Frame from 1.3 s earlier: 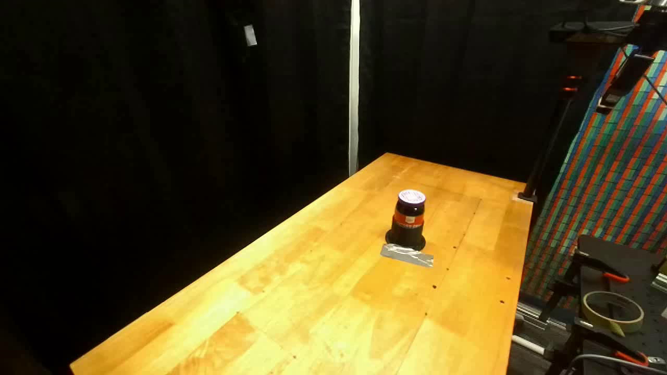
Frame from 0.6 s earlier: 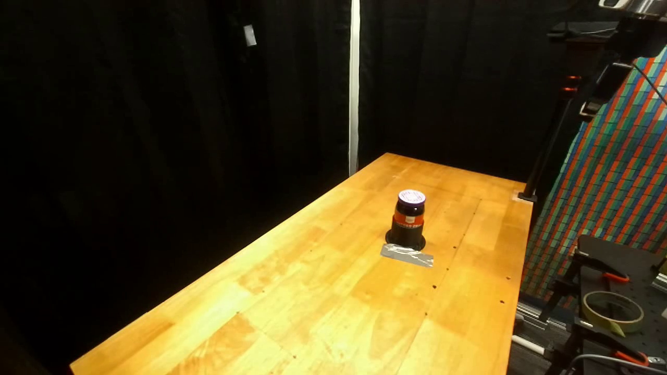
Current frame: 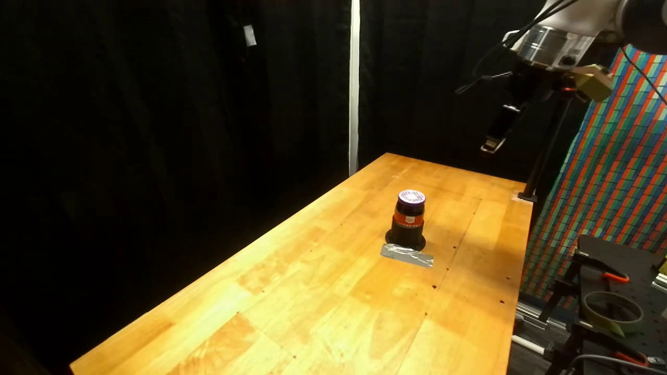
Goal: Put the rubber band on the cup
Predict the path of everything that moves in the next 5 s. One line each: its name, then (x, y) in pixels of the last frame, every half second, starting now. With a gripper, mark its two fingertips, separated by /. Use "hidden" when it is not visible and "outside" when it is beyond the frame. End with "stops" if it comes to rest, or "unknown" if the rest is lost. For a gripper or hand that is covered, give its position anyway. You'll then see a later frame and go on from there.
thin rubber band: (489, 149) (458, 167) (429, 185) (423, 193) (418, 194) (408, 195) (404, 197) (399, 198) (404, 199) (409, 200) (412, 200)
gripper: (499, 140)/(488, 154) (446, 162)/(431, 175) (438, 179)/(421, 194) (433, 187)/(415, 203) (428, 189)/(409, 203) (418, 190)/(398, 205) (415, 190)/(396, 206) (409, 191)/(390, 206) (414, 193)/(398, 210) (418, 193)/(403, 210) (421, 193)/(405, 209)

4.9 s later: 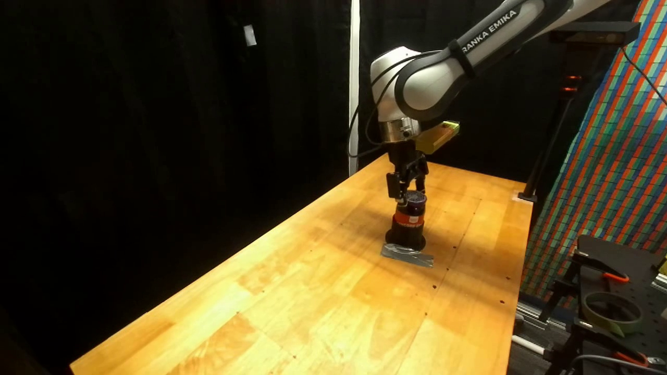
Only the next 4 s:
gripper: (421, 193)/(405, 209) (422, 196)/(406, 210) (437, 197)/(422, 212) (435, 207)/(426, 215) (437, 197)/(435, 198) (440, 198)/(438, 199) (450, 216)/(447, 217) (465, 219)/(454, 228) (466, 216)/(450, 234)

